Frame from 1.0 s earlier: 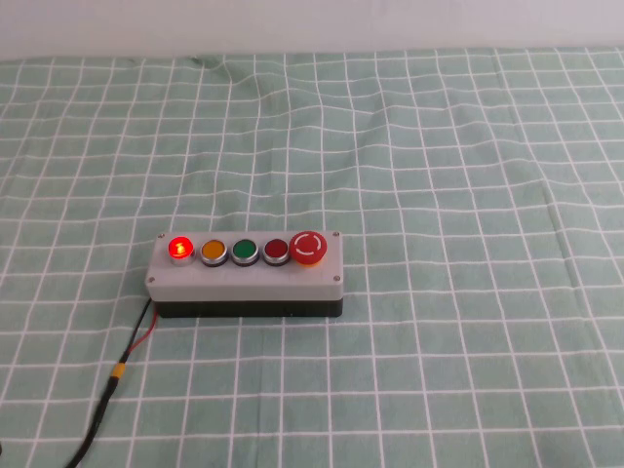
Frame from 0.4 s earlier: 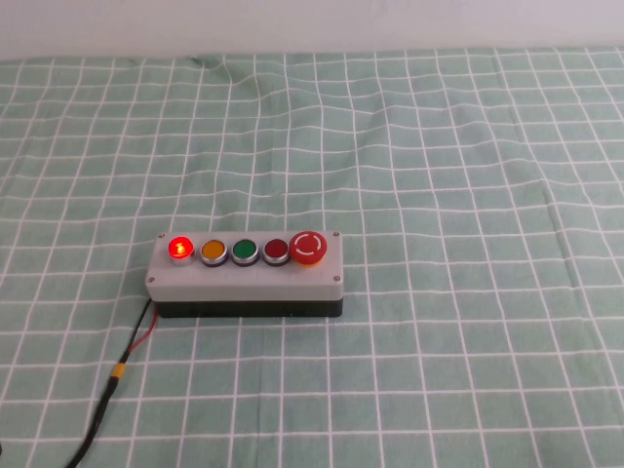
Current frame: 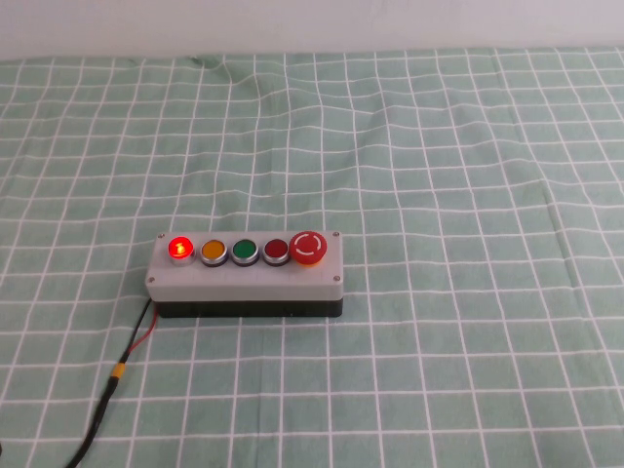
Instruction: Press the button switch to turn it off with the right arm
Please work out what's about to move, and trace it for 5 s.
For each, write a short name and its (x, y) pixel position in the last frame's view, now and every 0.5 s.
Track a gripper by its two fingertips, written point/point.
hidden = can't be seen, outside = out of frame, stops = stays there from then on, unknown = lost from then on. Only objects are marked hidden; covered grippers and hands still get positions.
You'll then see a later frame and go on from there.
black robot gripper: outside outside outside outside outside (593, 68)/(587, 90) (311, 115)/(330, 137) (169, 179)/(175, 203) (176, 229)/(182, 252) (138, 123)/(156, 155) outside

